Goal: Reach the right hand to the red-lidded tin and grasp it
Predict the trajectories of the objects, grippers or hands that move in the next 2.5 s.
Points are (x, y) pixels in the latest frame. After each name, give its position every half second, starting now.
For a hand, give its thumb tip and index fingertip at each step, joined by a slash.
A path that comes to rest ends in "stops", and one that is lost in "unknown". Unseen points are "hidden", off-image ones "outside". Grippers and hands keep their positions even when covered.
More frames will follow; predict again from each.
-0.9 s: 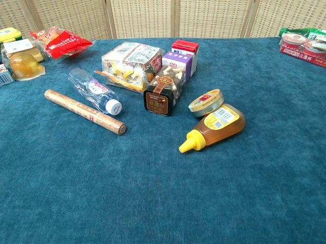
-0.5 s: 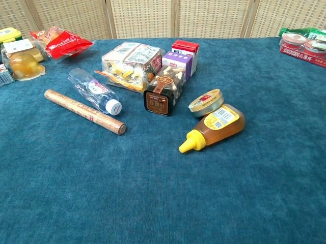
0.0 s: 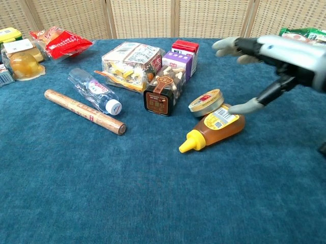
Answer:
round gold tin with red label: (206, 103) (206, 103) (206, 103) (208, 103) (216, 99) (224, 82)
right robot hand: (230, 110)/(213, 46) (202, 112)/(192, 59) (201, 117)/(192, 68) (203, 115)/(197, 71) (210, 109)/(208, 84) (219, 93)/(215, 66)

